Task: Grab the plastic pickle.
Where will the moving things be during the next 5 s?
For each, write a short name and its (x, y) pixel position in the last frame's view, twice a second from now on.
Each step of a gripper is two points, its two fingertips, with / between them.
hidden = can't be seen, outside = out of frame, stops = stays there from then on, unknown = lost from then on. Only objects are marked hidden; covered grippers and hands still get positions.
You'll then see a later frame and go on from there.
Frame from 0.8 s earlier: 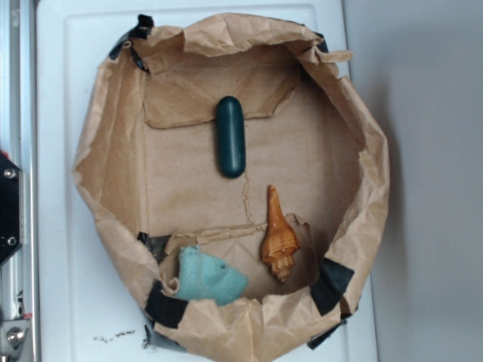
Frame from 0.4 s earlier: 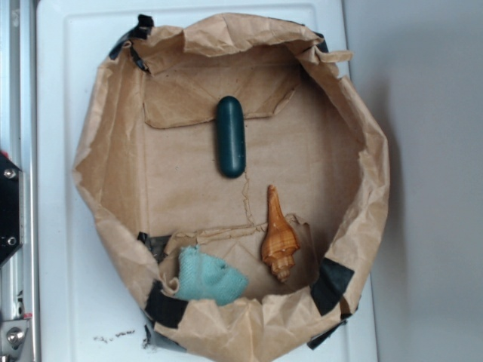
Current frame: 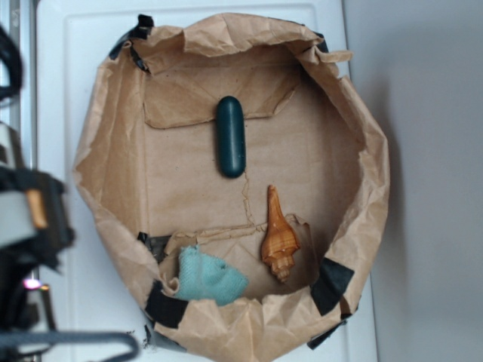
robot gripper: (53, 185)/(64, 245) (162, 186)/(197, 235) (215, 128)/(260, 185) (212, 134)/(260, 178) (219, 128)/(264, 162) (224, 114)/(271, 139) (223, 107)/(272, 123) (215, 110)/(263, 122) (212, 115)/(255, 128) (213, 131)/(245, 146) (220, 140)/(249, 155)

